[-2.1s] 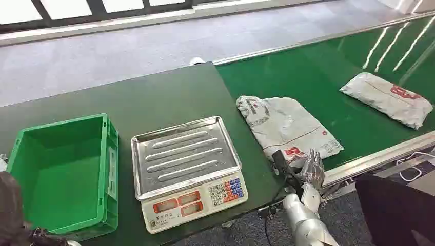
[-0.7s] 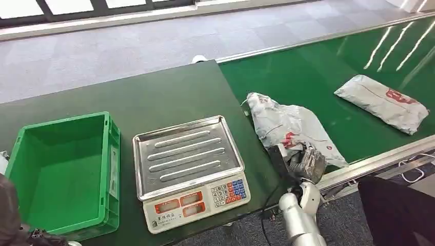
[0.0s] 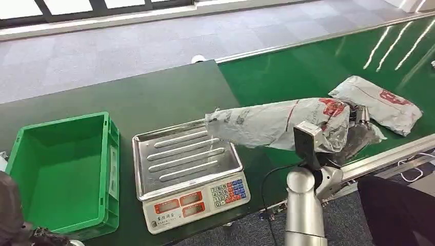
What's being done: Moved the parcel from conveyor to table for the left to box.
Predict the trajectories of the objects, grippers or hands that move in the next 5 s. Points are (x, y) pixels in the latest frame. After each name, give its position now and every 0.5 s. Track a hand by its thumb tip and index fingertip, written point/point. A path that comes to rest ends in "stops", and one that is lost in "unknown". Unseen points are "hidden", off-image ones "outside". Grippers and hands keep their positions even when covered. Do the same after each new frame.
large white parcel bag: (296, 125) (232, 110) (215, 119) (210, 120) (204, 111) (220, 96) (250, 87) (230, 82) (192, 86) (152, 122) (163, 118)
narrow white parcel bag: (377, 105) (373, 105) (369, 107) (366, 108) (362, 109) (359, 110) (355, 111) (351, 113) (347, 113) (343, 115) (339, 117)
wide white parcel bag with SF logo: (434, 65) (432, 65) (431, 66) (430, 67) (429, 68) (429, 70) (428, 71) (427, 73) (427, 75) stops
left robot hand: (3, 175)/(0, 187) (8, 169)/(0, 183) (9, 169)/(0, 183) (8, 169)/(0, 183) (9, 170)/(0, 185) (9, 176)/(0, 190) (7, 181)/(0, 195) (6, 183)/(0, 197) (5, 185)/(0, 198) (3, 187)/(0, 200) (2, 192)/(0, 204)
right robot hand: (336, 121)/(352, 106) (203, 109)/(210, 94) (181, 116)/(187, 103) (177, 113)/(183, 101) (222, 93)/(223, 79) (295, 64)/(288, 47) (274, 52)/(271, 34) (218, 43)/(221, 27) (189, 46)/(192, 31) (170, 56)/(163, 43) (166, 56)/(158, 44)

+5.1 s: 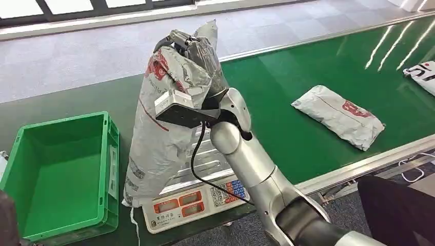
large white parcel bag: (168, 116) (166, 103) (162, 92) (150, 107) (152, 123) (153, 138) (154, 149) (154, 163) (158, 171) (165, 174) (172, 177)
narrow white parcel bag: (338, 117) (335, 118) (331, 119) (327, 121) (323, 122) (319, 123) (315, 125) (311, 126) (307, 127) (303, 128) (300, 130)
wide white parcel bag with SF logo: (425, 78) (425, 80) (424, 82) (423, 84) (423, 85) (422, 87) (421, 88) (420, 90) (418, 92) (417, 93) (415, 94)
left robot hand: (1, 193)/(0, 205) (4, 191)/(0, 205) (13, 182)/(0, 203) (19, 178)/(0, 206) (12, 183)/(0, 204) (5, 187)/(0, 202) (2, 192)/(0, 205) (2, 194)/(0, 206) (34, 189)/(15, 188) (88, 181)/(40, 157) (129, 180)/(78, 144)
right robot hand: (166, 56)/(158, 44) (162, 54)/(158, 39) (141, 63)/(137, 48) (132, 82)/(127, 68) (131, 101)/(126, 87) (131, 120)/(125, 107) (139, 119)/(141, 81) (150, 111)/(162, 57) (173, 99)/(197, 45) (201, 88)/(239, 34) (216, 79)/(264, 27)

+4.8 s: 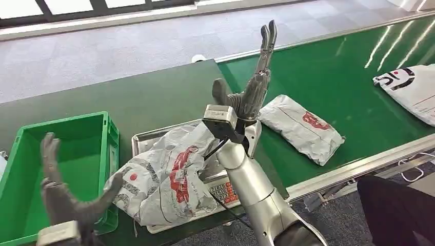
large white parcel bag: (170, 175) (176, 178) (182, 181) (174, 169) (130, 128) (46, 113) (56, 115) (57, 133) (49, 147) (46, 153) (46, 155)
narrow white parcel bag: (301, 129) (297, 130) (294, 132) (290, 133) (288, 134) (285, 136) (282, 138) (280, 139) stops
wide white parcel bag with SF logo: (416, 94) (414, 95) (412, 96) (410, 97) (408, 98) (405, 99) (402, 100) (399, 101) (396, 102) (393, 103) (390, 104)
left robot hand: (120, 176)/(54, 139) (144, 187)/(114, 152) (168, 198)/(173, 165) (162, 185)/(169, 162) (112, 155)/(95, 133) (36, 151)/(9, 135) (48, 130)/(22, 116) (48, 134)/(19, 125) (25, 152)/(5, 143) (7, 191)/(0, 190) outside
right robot hand: (218, 81)/(264, 26) (212, 77)/(263, 28) (206, 72)/(262, 29) (206, 73)/(262, 32) (211, 78)/(266, 40) (216, 80)/(271, 44) (218, 80)/(272, 45) (218, 80)/(272, 45) (218, 81)/(271, 46) (225, 83)/(277, 49) (242, 86)/(288, 53)

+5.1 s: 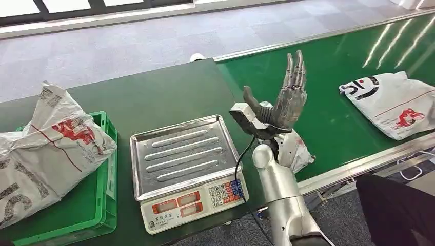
wide white parcel bag with SF logo: (389, 105) (387, 107) (385, 108) (382, 110) (378, 111) (375, 114) (375, 117) (374, 119) (371, 119) (369, 121) (365, 122)
right robot hand: (246, 88)/(290, 54) (288, 105)/(321, 75) (293, 121)/(322, 94) (276, 136)/(291, 115) (271, 145)/(284, 127) (272, 147)/(287, 130) (272, 128)/(301, 105) (283, 107)/(334, 80) (296, 117)/(350, 97) (288, 141)/(330, 124) (285, 149)/(320, 130)

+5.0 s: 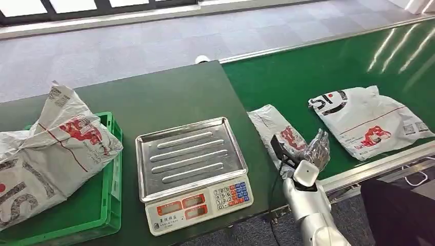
narrow white parcel bag: (279, 141) (279, 140) (278, 139) (277, 139) (317, 106) (377, 58) (289, 54) (143, 68) (108, 97) (125, 105) (139, 132)
wide white parcel bag with SF logo: (365, 122) (361, 123) (356, 124) (351, 125) (347, 127) (344, 128) (340, 129) (335, 130) (331, 131) (327, 133) (323, 134)
left robot hand: outside outside outside (7, 230)/(0, 231) (14, 224)/(1, 222) (23, 215)/(1, 208) (24, 208)/(1, 203) (27, 194)/(1, 196) (27, 171)/(0, 189) (49, 158)/(1, 166) (56, 158)/(4, 151)
right robot hand: (285, 149)/(320, 130) (284, 157)/(307, 138) (282, 159)/(299, 143) (281, 156)/(295, 147) (317, 137)/(343, 133) (372, 109)/(418, 112) (306, 106)/(346, 105) (193, 113)/(209, 92) (162, 133)/(175, 113) (171, 142)/(184, 123) (176, 161)/(187, 142)

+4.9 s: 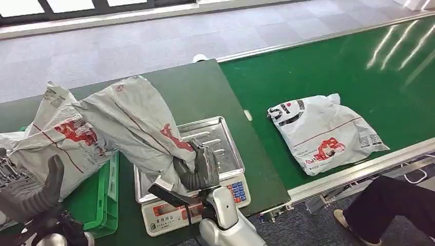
large white parcel bag: (47, 156) (47, 156) (47, 156) (48, 156) (48, 156) (48, 156) (48, 156) (47, 157) (41, 161) stops
narrow white parcel bag: (139, 129) (142, 144) (146, 153) (150, 158) (153, 159) (154, 158) (155, 156) (149, 152) (100, 144) (5, 155) hidden
wide white parcel bag with SF logo: (324, 134) (320, 135) (315, 137) (310, 138) (307, 139) (305, 140) stops
left robot hand: (55, 158)/(3, 151) (60, 160)/(7, 153) (86, 162)/(36, 145) (126, 165)/(83, 131) (151, 170)/(122, 131) (166, 176)/(156, 142) (182, 182)/(190, 152) (172, 172)/(180, 154) (112, 149)/(107, 134) (10, 178)/(0, 163) outside
right robot hand: (177, 159)/(188, 141) (171, 170)/(183, 142) (177, 172)/(195, 133) (190, 169)/(220, 117) (195, 162)/(231, 108) (195, 154)/(233, 103) (194, 145)/(235, 99) (195, 145)/(235, 100) (202, 143)/(242, 99) (207, 139)/(248, 98) (207, 140)/(248, 98)

